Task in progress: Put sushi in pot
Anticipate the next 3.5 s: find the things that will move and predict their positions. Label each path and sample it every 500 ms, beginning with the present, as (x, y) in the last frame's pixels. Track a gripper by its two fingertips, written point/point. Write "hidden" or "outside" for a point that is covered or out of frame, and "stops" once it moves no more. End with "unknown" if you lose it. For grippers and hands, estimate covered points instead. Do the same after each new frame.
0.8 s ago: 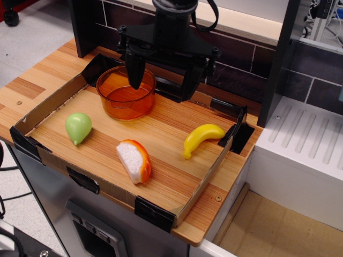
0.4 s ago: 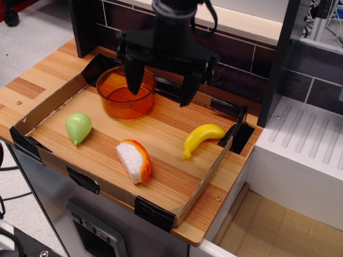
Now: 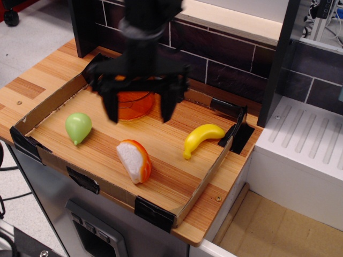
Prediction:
salmon sushi toy: (134, 161) (134, 161) (134, 162) (135, 158) (137, 83) (134, 68) (130, 82) (131, 94)
black robot gripper: (114, 123)/(166, 122) (112, 158)/(160, 151) (110, 173)/(156, 165) (117, 172)/(155, 166) (124, 99)/(158, 88) (123, 85)/(150, 74) (118, 86)/(149, 73) (125, 71)/(162, 57)

